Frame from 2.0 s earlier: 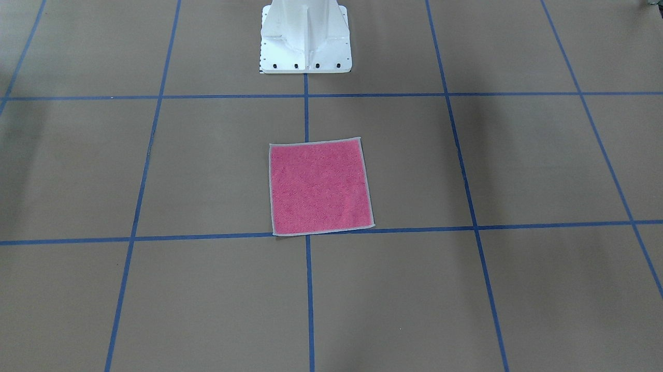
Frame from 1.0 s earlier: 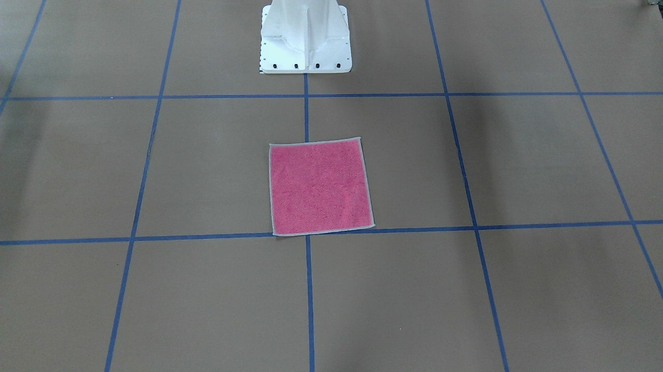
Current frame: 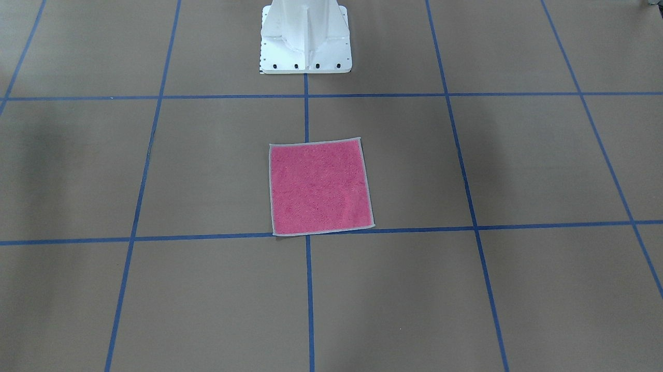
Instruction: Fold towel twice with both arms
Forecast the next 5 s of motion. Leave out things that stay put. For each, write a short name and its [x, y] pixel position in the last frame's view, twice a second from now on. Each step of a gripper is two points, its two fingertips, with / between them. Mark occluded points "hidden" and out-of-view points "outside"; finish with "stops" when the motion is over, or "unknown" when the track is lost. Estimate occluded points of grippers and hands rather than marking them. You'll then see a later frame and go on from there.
robot's left gripper: outside [558, 200]/[519, 193] [478, 186]/[447, 185] [394, 159]/[367, 163] [362, 139]/[336, 144] [360, 136]/[334, 140] [362, 141]/[337, 146] [357, 146]/[341, 150] [355, 146]/[342, 149] [348, 147]/[347, 147] [347, 146]/[347, 146]
robot's right gripper: outside [73, 205]/[28, 213] [165, 190]/[126, 197] [221, 171]/[188, 178] [255, 156]/[223, 160] [273, 145]/[242, 151] [278, 141]/[247, 147] [278, 140]/[248, 146] [278, 140]/[247, 146] [278, 139]/[248, 144] [286, 133]/[257, 138]

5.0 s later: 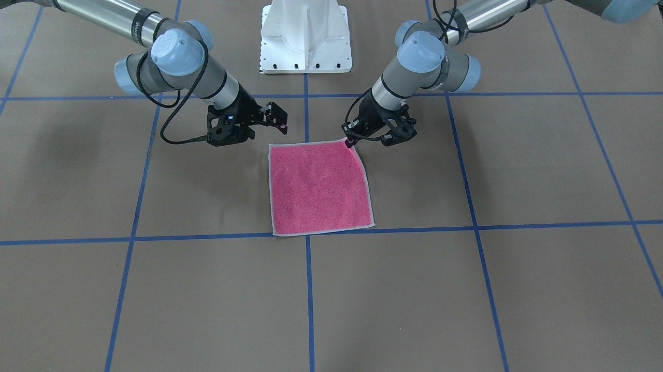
pink and grey towel: [320, 187] [320, 187] [320, 187] [320, 187] [320, 187] [321, 187] [321, 187] [322, 193] [323, 199] [323, 204] [324, 209]
robot's left gripper: [347, 146]/[347, 146] [348, 147]/[347, 147] [349, 147]/[349, 147] [348, 146]/[348, 146] [347, 146]/[347, 146] [346, 145]/[346, 145] [346, 145]/[346, 145] [353, 154]/[353, 154] [360, 172]/[359, 172] [361, 193]/[361, 193] [375, 206]/[374, 206]
robot's right gripper: [287, 133]/[257, 137] [289, 136]/[262, 139] [287, 140]/[263, 143] [291, 148]/[266, 151] [291, 151]/[270, 153] [282, 151]/[282, 151] [282, 149]/[282, 149] [275, 159]/[275, 159] [277, 177]/[277, 177] [282, 195]/[282, 195] [280, 218]/[280, 218]

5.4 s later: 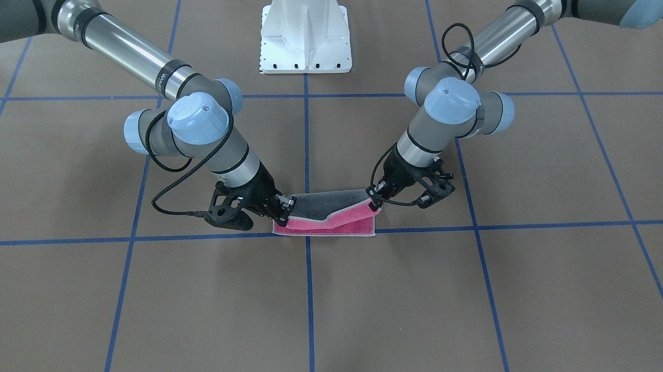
robot's left gripper: [372, 209]/[372, 209] [365, 210]/[365, 211] [357, 194]/[357, 195] [360, 186]/[360, 186] [362, 191]/[362, 191] [368, 199]/[368, 199] [366, 205]/[366, 205] [369, 211]/[369, 211] [375, 210]/[363, 216] [385, 206]/[359, 220] [388, 209]/[362, 223]
robot's right gripper: [286, 225]/[286, 225] [290, 213]/[290, 213] [281, 192]/[281, 192] [279, 192]/[279, 192] [279, 199]/[279, 199] [277, 206]/[277, 206] [275, 209]/[275, 209] [275, 209]/[275, 209] [277, 209]/[275, 209] [288, 211]/[259, 206] [290, 208]/[260, 199]

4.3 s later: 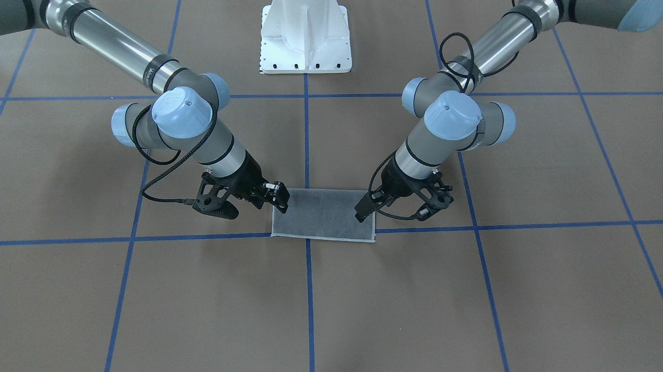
pink and grey towel: [324, 215] [324, 215] [324, 215] [324, 215] [324, 215] [320, 210] [315, 202] [317, 190] [329, 172] [340, 156] [341, 156]
robot's left gripper: [383, 206]/[360, 219] [386, 207]/[360, 221] [398, 212]/[373, 228] [409, 212]/[384, 229] [410, 212]/[385, 229] [412, 213]/[387, 230] [418, 217]/[393, 234] [426, 220]/[401, 237] [432, 222]/[407, 239] stops
robot's right gripper: [285, 211]/[264, 207] [290, 208]/[258, 203] [290, 206]/[262, 193] [292, 201]/[265, 187] [291, 201]/[270, 190] [284, 197]/[281, 195] [275, 184]/[274, 184] [291, 150]/[291, 150] [327, 118]/[327, 118] [349, 116]/[349, 116] [361, 118]/[342, 118]

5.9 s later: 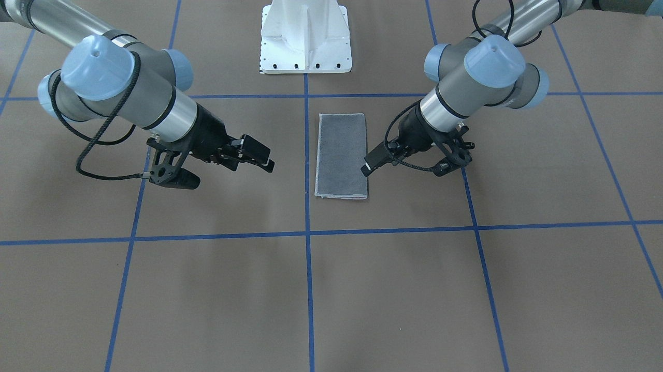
pink and grey towel: [342, 156] [342, 156] [342, 156] [342, 156] [342, 156] [342, 156] [342, 155] [342, 154] [341, 146] [344, 164] [347, 184]
robot's left gripper: [390, 163]/[364, 172] [371, 134]/[345, 139] [367, 127]/[342, 132] [367, 123]/[342, 128] [365, 120]/[340, 124] [365, 119]/[340, 123] [361, 122]/[345, 125] [354, 120]/[350, 121] [344, 110]/[344, 110] [352, 143]/[352, 143] [354, 178]/[353, 178]
robot's right gripper: [272, 169]/[239, 168] [259, 173]/[225, 173] stops

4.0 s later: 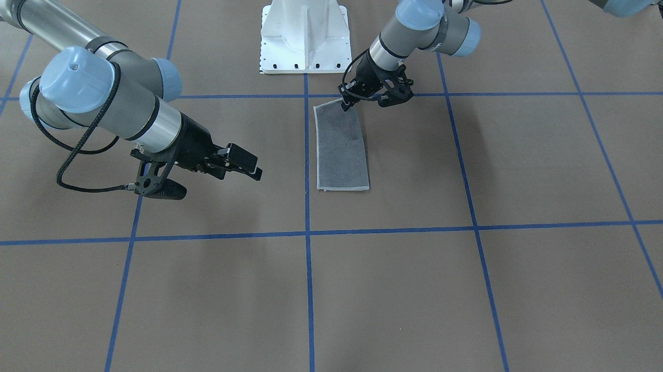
pink and grey towel: [341, 146] [344, 165] [347, 184] [345, 193] [340, 198] [335, 203] stops
robot's left gripper: [344, 110]/[344, 110] [353, 145]/[352, 145] [354, 178]/[353, 178] [348, 181]/[347, 182] [338, 187]/[337, 187] [330, 196]/[330, 196] [330, 203]/[329, 204] [335, 212]/[335, 212] [336, 209]/[327, 216] [343, 202]/[320, 219] [336, 210]/[313, 227]

